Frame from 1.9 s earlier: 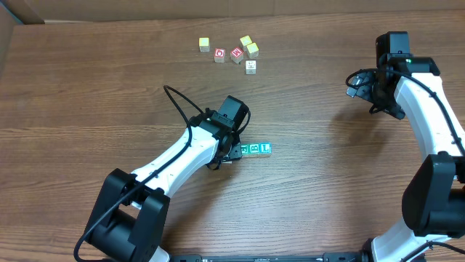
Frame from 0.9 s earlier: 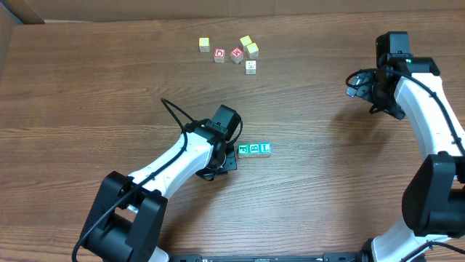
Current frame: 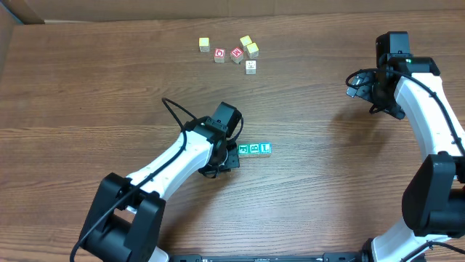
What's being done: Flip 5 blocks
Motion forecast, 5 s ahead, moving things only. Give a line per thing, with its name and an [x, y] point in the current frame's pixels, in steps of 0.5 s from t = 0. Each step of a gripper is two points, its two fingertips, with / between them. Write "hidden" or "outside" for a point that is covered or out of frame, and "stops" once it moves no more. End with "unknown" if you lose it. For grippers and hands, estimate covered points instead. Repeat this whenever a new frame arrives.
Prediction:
robot's left gripper: [224, 166]/[224, 166] [216, 154]/[216, 154] [218, 154]/[218, 154] [223, 149]/[223, 149] [224, 147]/[225, 147] [197, 108]/[204, 107] [156, 98]/[190, 86] [131, 105]/[166, 90] stops
robot's right gripper: [356, 92]/[390, 108] [356, 92]/[390, 108] [356, 92]/[390, 108] [356, 92]/[390, 108] [356, 92]/[390, 108] [356, 92]/[390, 108] [356, 92]/[390, 108] [356, 92]/[390, 108] [354, 79]/[386, 96] [320, 63]/[343, 78] [262, 44]/[287, 48]

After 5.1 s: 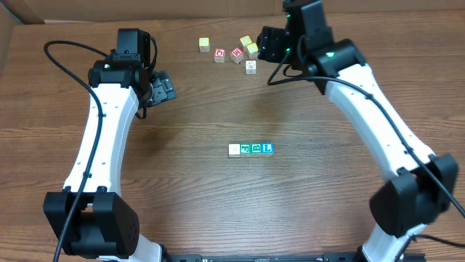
robot's right gripper: [259, 42]/[284, 45] [244, 63]/[265, 64] [242, 69]/[259, 69] [246, 65]/[259, 66] [250, 69]/[258, 69] [233, 66]/[242, 65] [218, 118]/[227, 118] [205, 145]/[213, 145] [201, 147]/[219, 146] [198, 137]/[200, 136] [207, 149]/[208, 148]

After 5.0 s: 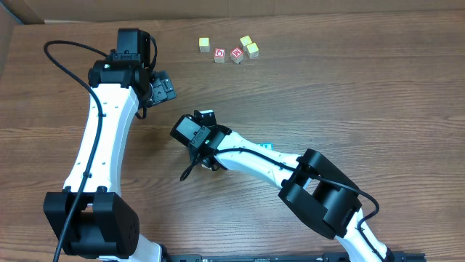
robot's right gripper: [207, 149]/[208, 148] [199, 159]/[201, 159] [203, 169]/[205, 168] [209, 166]/[210, 166] [195, 155]/[195, 155] [202, 159]/[203, 159] [208, 154]/[209, 154] [215, 149]/[215, 148] [215, 147]/[215, 147] [228, 132]/[228, 132] [321, 111]/[321, 111]

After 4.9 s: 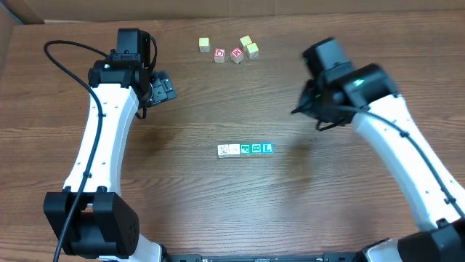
robot's left gripper: [127, 105]/[162, 91] [156, 110]/[173, 104] [199, 143]/[199, 143] [209, 144]/[209, 144] [207, 148]/[207, 148] [208, 150]/[208, 150] [208, 151]/[208, 151] [209, 151]/[209, 151] [211, 151]/[211, 151] stops
robot's right gripper: [313, 108]/[313, 108] [318, 129]/[318, 129] [303, 134]/[303, 134] [291, 139]/[291, 139] [282, 141]/[282, 141] [281, 145]/[282, 145] [278, 147]/[278, 147] [278, 147]/[278, 147] [278, 146]/[278, 146] [274, 147]/[274, 147] [272, 149]/[273, 149]

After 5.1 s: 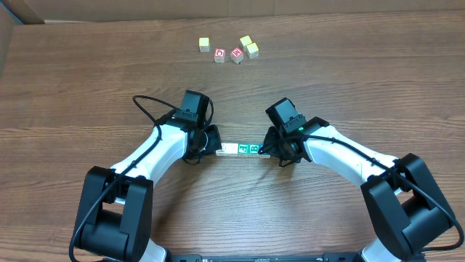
plain white block: [232, 150] [232, 149] [231, 149] [228, 149] [226, 149] [225, 149] [221, 150] [215, 153] stops
green letter block: [243, 151] [243, 151] [242, 153] [238, 154] [234, 156] [229, 158] [222, 160] [211, 164] [207, 167] stops
green B block: [254, 151] [254, 153] [252, 156] [247, 159] [241, 163] [234, 167] [224, 170] [208, 175] [195, 179] stops
blue L block: [265, 151] [264, 155] [262, 159] [256, 165] [249, 171] [240, 176] [230, 181] [221, 187] [218, 190] stops
white picture block: [222, 149] [222, 148] [221, 147] [219, 145] [218, 142] [219, 140] [219, 141] [219, 144] stops
robot's left gripper: [213, 147]/[213, 147] [214, 144]/[214, 144] [214, 142]/[214, 142] [211, 138]/[211, 138] [213, 135]/[213, 135] [214, 132]/[214, 132] [216, 130]/[216, 130] [217, 130]/[217, 130] [219, 134]/[219, 134] [197, 119]/[197, 119] [195, 145]/[195, 145]
robot's right gripper: [272, 149]/[272, 149] [272, 154]/[272, 154] [270, 159]/[270, 159] [262, 168]/[262, 168] [256, 176]/[256, 176] [247, 182]/[247, 182] [237, 185]/[238, 187] [232, 187]/[233, 190] [239, 190]/[240, 193] [252, 165]/[252, 165] [258, 154]/[258, 154]

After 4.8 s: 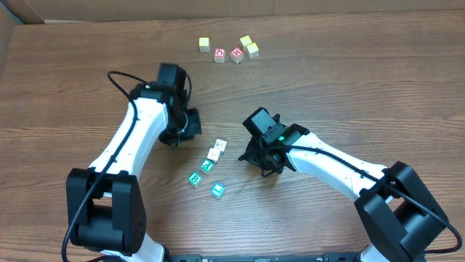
green B block: [195, 179] [195, 179] [195, 179] [195, 179] [195, 179] [195, 179] [195, 179] [199, 180] [203, 179] stops
robot's left gripper: [191, 137]/[191, 137] [201, 148]/[201, 148] [208, 150]/[208, 150] [203, 150]/[203, 150] [198, 160]/[198, 160] [201, 161]/[201, 161] [183, 172]/[184, 172] [187, 182]/[187, 182] [195, 175]/[195, 175] [188, 191]/[188, 191] [195, 186]/[196, 186]
robot's right gripper: [256, 159]/[256, 159] [259, 154]/[259, 154] [258, 155]/[258, 155] [245, 160]/[245, 160] stops

